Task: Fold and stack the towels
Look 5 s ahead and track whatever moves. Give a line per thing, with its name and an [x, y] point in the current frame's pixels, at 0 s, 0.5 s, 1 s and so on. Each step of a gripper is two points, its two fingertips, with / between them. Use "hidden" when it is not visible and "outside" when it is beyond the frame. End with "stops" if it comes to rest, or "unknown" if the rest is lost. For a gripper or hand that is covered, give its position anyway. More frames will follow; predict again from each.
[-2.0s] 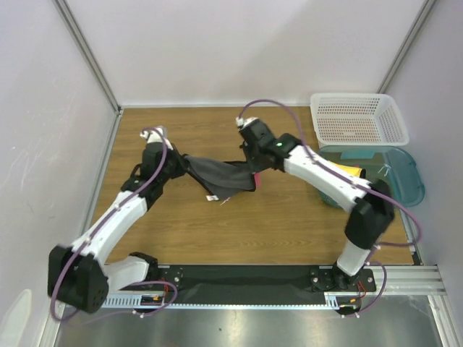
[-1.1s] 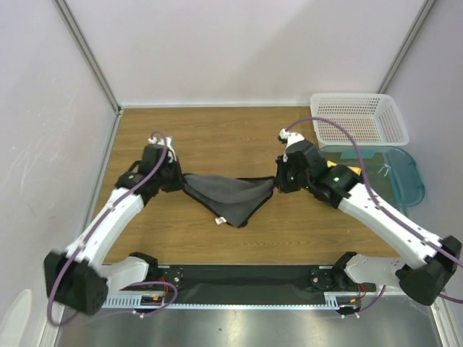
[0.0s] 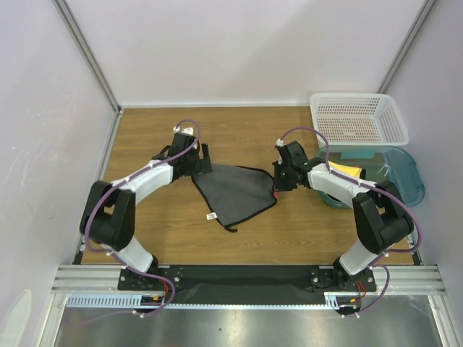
grey and pink towel: [234, 192] [228, 200] [230, 200] [230, 200] [231, 200] [231, 200] [231, 200] [231, 200] [232, 199] [235, 198] [237, 201]
robot's left gripper: [189, 171]/[210, 168] [200, 194]/[220, 192] [203, 206]/[215, 205] [203, 211]/[212, 211] [204, 210]/[213, 210] [203, 212]/[211, 212] [202, 212]/[209, 212] [202, 212]/[209, 213] [201, 213]/[208, 213] stops
robot's right gripper: [273, 190]/[273, 190] [252, 217]/[252, 217] [258, 183]/[273, 181] [256, 187]/[268, 184] [254, 188]/[260, 187] [257, 185]/[265, 184] [257, 180]/[264, 179] [256, 184]/[263, 183] [256, 184]/[256, 184] [276, 174]/[276, 174] [272, 175]/[280, 174]

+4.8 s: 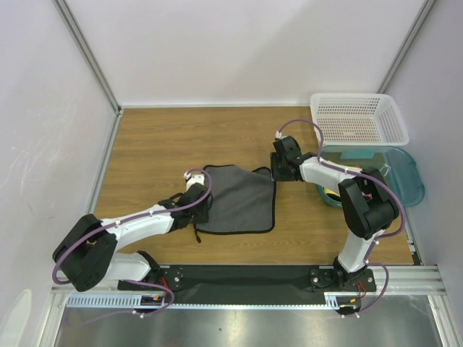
robot's left gripper: [199, 216]/[207, 216] [199, 216]/[207, 216] [199, 216]/[207, 216] [199, 216]/[207, 216] [198, 216]/[207, 216] [198, 187]/[216, 187] [197, 160]/[207, 159] [200, 163]/[209, 163] [203, 165]/[207, 165] [202, 166]/[202, 166] [201, 164]/[203, 164]
robot's right gripper: [273, 178]/[281, 178] [263, 164]/[271, 163] [264, 170]/[270, 169] [270, 169]/[270, 169] [278, 164]/[278, 164] [267, 155]/[280, 154] [260, 194]/[270, 193] [259, 205]/[266, 204] [261, 216]/[267, 215] [267, 223]/[272, 222] [269, 224]/[275, 223]

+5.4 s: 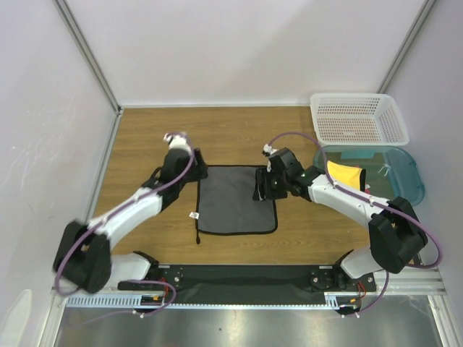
robot's left gripper: [191, 169]/[206, 166] [187, 216]/[200, 210] [192, 231]/[203, 224] [196, 230]/[205, 224] [197, 228]/[202, 225] [198, 228]/[198, 228] stops
robot's right gripper: [254, 198]/[266, 197] [248, 184]/[260, 183] [241, 182]/[254, 180] [241, 182]/[253, 181] [238, 182]/[250, 181] [210, 170]/[222, 168] [196, 169]/[209, 166] [195, 169]/[207, 167] [195, 170]/[206, 169] [196, 171]/[205, 169] [202, 170]/[202, 170]

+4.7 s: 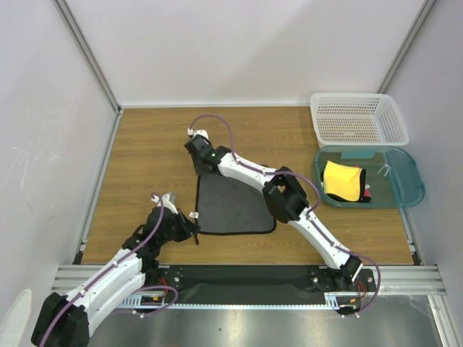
grey and pink towel: [236, 200] [233, 200] [230, 199] [231, 197] [238, 198] [240, 196] [242, 195] [244, 195] [245, 195] [246, 195] [249, 194]
robot's left gripper: [198, 228]/[198, 228] [194, 225]/[194, 225] [195, 218]/[195, 218] [202, 213]/[202, 213] [222, 216]/[222, 216] [235, 219]/[235, 219] [242, 215]/[242, 215] [247, 217]/[247, 217] [251, 217]/[251, 217] [255, 221]/[255, 221] [259, 221]/[259, 221]
robot's right gripper: [200, 170]/[203, 169] [199, 171]/[199, 171] [194, 167]/[194, 167] [198, 159]/[198, 159] [217, 156]/[217, 156] [235, 161]/[235, 161] [240, 155]/[240, 155] [247, 157]/[247, 157] [249, 157]/[249, 157] [256, 161]/[256, 161] [262, 161]/[262, 161]

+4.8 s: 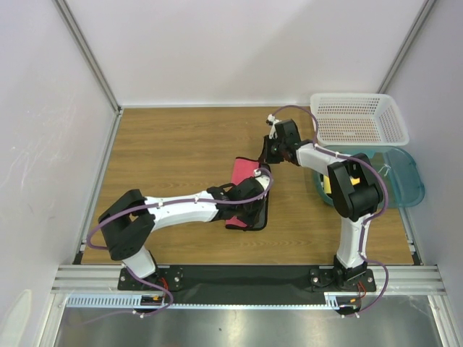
grey and pink towel: [248, 194] [252, 194] [253, 195] [253, 195] [253, 194] [253, 193] [250, 197] [242, 201] [238, 204] stops
robot's left gripper: [258, 221]/[258, 221] [262, 220]/[262, 220] [258, 219]/[270, 228] [232, 205]/[248, 211] [242, 213]/[248, 214] [238, 221]/[242, 222] [221, 210]/[226, 210] [203, 197]/[209, 196] [201, 186]/[215, 186] [191, 212]/[205, 207] [195, 210]/[206, 205]
robot's right gripper: [260, 160]/[260, 160] [265, 162]/[265, 162] [266, 166]/[273, 166] [266, 157]/[269, 157] [266, 174]/[266, 174] [268, 173]/[268, 173] [275, 186]/[275, 186] [277, 207]/[277, 207] [261, 200]/[261, 200] [247, 185]/[247, 185] [251, 190]/[251, 190]

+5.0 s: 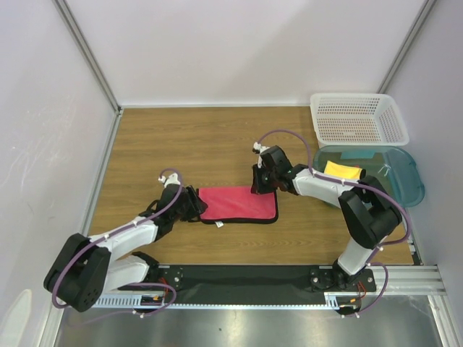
grey and pink towel: [237, 205] [241, 205] [235, 202] [231, 201] [231, 201] [229, 201] [223, 202] stops
robot's left gripper: [195, 210]/[206, 205] [202, 208]/[203, 208] [197, 195]/[197, 195] [208, 191]/[208, 191] [215, 200]/[215, 200] [214, 197]/[214, 197] [215, 194]/[215, 194] [219, 198]/[219, 198] [222, 198]/[222, 198] [233, 196]/[233, 196] [236, 198]/[238, 198]
robot's right gripper: [252, 191]/[252, 191] [252, 197]/[252, 197] [246, 198]/[246, 198] [230, 194]/[230, 194] [234, 191]/[234, 191] [248, 203]/[248, 203] [235, 210]/[235, 210] [235, 207]/[235, 207] [245, 204]/[245, 204] stops

